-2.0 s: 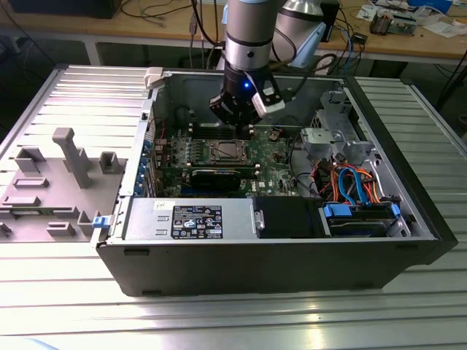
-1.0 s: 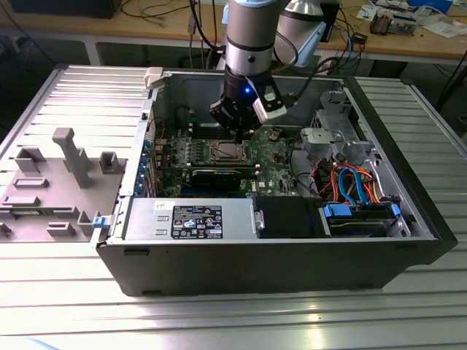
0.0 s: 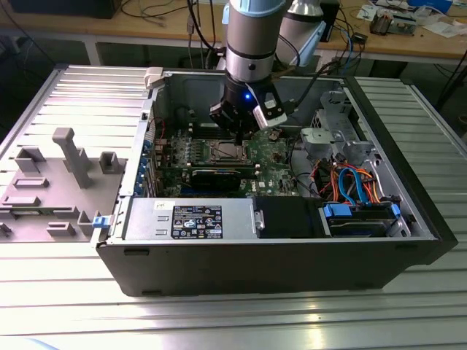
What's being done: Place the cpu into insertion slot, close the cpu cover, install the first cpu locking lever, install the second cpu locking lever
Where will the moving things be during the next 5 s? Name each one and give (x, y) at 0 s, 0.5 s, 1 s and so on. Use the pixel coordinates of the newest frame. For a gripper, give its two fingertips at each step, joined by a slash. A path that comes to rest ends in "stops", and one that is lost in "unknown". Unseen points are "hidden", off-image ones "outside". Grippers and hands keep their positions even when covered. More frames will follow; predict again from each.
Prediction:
gripper: (239, 145)/(239, 145) (239, 149)/(238, 149) (238, 153)/(237, 153) (232, 156)/(232, 156) (225, 157)/(225, 157) (224, 158)/(224, 158) (219, 158)/(218, 158) (218, 158)/(218, 158) (217, 160)/(217, 160) (214, 160)/(214, 160) (213, 160)/(213, 160)

